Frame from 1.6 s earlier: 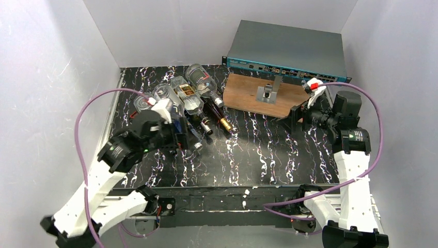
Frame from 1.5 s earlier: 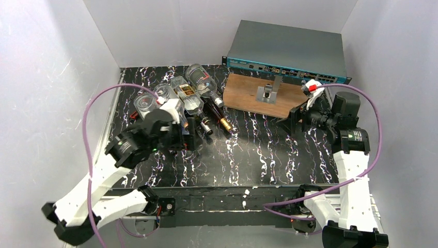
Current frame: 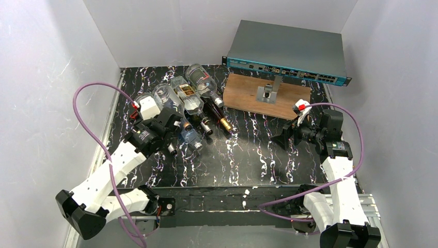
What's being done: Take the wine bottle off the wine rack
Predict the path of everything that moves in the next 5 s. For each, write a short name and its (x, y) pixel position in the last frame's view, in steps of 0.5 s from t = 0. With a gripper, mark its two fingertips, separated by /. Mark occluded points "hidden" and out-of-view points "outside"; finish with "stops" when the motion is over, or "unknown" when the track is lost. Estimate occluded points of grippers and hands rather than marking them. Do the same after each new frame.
robot's left gripper: (154, 133)/(171, 125) (159, 129)/(171, 122) (160, 130)/(171, 123) (160, 130)/(170, 125) (161, 130)/(168, 126) (161, 130)/(166, 128) (160, 131)/(165, 129) (160, 131)/(165, 128) (159, 130)/(164, 128) (158, 127)/(163, 124) (157, 127)/(162, 124)

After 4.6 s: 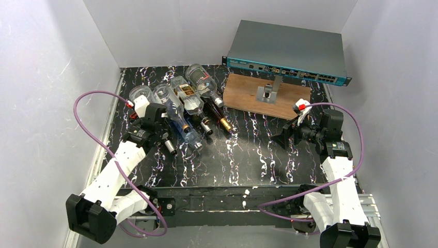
clear glass bottle with silver cap: (149, 110) (148, 112) (148, 114) (149, 114) (154, 112) (161, 109) (171, 109) (188, 116) (205, 123) (222, 129) (238, 136)
robot's left gripper: (157, 125)/(162, 122) (156, 127)/(161, 125) (156, 129)/(161, 127) (157, 130)/(162, 128) (159, 128)/(164, 126) (165, 127)/(170, 125) (183, 124)/(188, 123) (206, 127)/(212, 127) (231, 137)/(236, 138) (236, 150)/(241, 150) (241, 158)/(246, 157)

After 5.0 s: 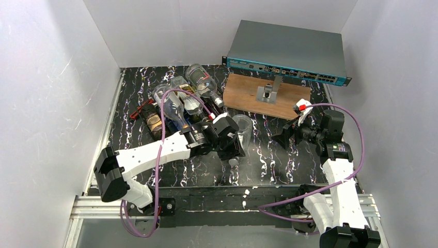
clear glass bottle with silver cap: (240, 136) (243, 140) (245, 140) (248, 144) (257, 166) (265, 171) (271, 170) (276, 170) (267, 169) (246, 167) (238, 166)
robot's left gripper: (240, 156)/(245, 155) (248, 162)/(253, 160) (250, 165)/(256, 163) (252, 164)/(257, 161) (254, 159)/(263, 154) (258, 157)/(265, 152) (250, 161)/(262, 157) (242, 186)/(258, 190) (250, 189)/(264, 193) (245, 185)/(261, 189) (241, 188)/(255, 189)
robot's right gripper: (272, 135)/(286, 124) (272, 135)/(286, 124) (272, 135)/(286, 124) (272, 135)/(286, 124) (272, 135)/(286, 124) (270, 137)/(283, 126) (269, 141)/(281, 129) (272, 154)/(280, 139) (290, 164)/(292, 148) (280, 168)/(280, 161) (264, 162)/(265, 155)

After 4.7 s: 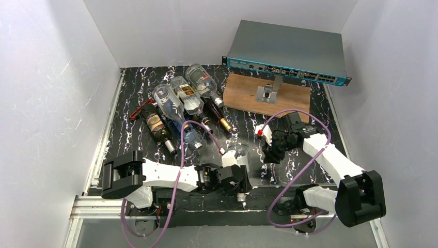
clear glass bottle with silver cap: (239, 166) (238, 166) (241, 166) (244, 162) (246, 159) (246, 158) (246, 157) (247, 155) (249, 153) (252, 148) (254, 145)
robot's left gripper: (241, 189)/(252, 190) (239, 191)/(244, 191) (228, 185)/(233, 188) (223, 174)/(226, 179) (227, 167)/(231, 171) (229, 163)/(233, 167) (232, 163)/(236, 166) (234, 161)/(239, 163) (238, 155)/(243, 157) (243, 148)/(248, 151) (246, 145)/(251, 148)
robot's right gripper: (264, 162)/(265, 155) (260, 161)/(262, 153) (258, 158)/(259, 141) (256, 167)/(251, 148) (253, 165)/(249, 146) (258, 161)/(256, 143) (259, 162)/(257, 146) (259, 163)/(258, 147) (260, 161)/(260, 145) (262, 158)/(263, 143) (263, 154)/(266, 140)

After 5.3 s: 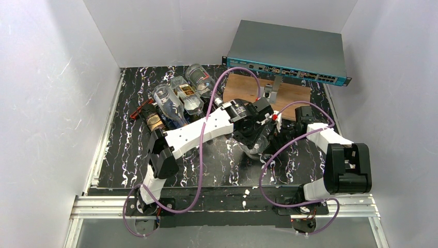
clear glass bottle with silver cap: (255, 143) (254, 141) (254, 139) (254, 138) (254, 138) (254, 138) (254, 138) (259, 130) (266, 120) (274, 114) (285, 116)
robot's left gripper: (246, 144)/(251, 147) (245, 140)/(250, 143) (249, 134)/(256, 138) (235, 134)/(250, 145) (199, 130)/(216, 145) (187, 131)/(203, 148) (187, 129)/(203, 147) (183, 130)/(200, 147) stops
robot's right gripper: (263, 152)/(268, 138) (267, 146)/(273, 133) (266, 147)/(272, 134) (270, 152)/(273, 135) (266, 133)/(270, 113) (250, 133)/(253, 115) (252, 127)/(254, 119) (253, 103)/(257, 96) (259, 97)/(264, 91) (262, 96)/(268, 91) (283, 98)/(290, 95)

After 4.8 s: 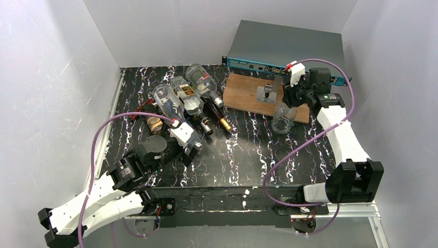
robot's left gripper: (182, 129)/(198, 146) (178, 131)/(195, 147) (178, 131)/(195, 147) (180, 131)/(199, 142) (187, 133)/(207, 133) (177, 127)/(196, 122) (175, 120)/(188, 115) (176, 120)/(186, 116) (177, 119)/(185, 116) (176, 121)/(183, 118) (174, 125)/(181, 123)
robot's right gripper: (284, 99)/(291, 95) (285, 99)/(292, 95) (281, 96)/(296, 88) (282, 92)/(299, 79) (278, 112)/(289, 94) (273, 127)/(282, 109) (274, 124)/(283, 108) stops

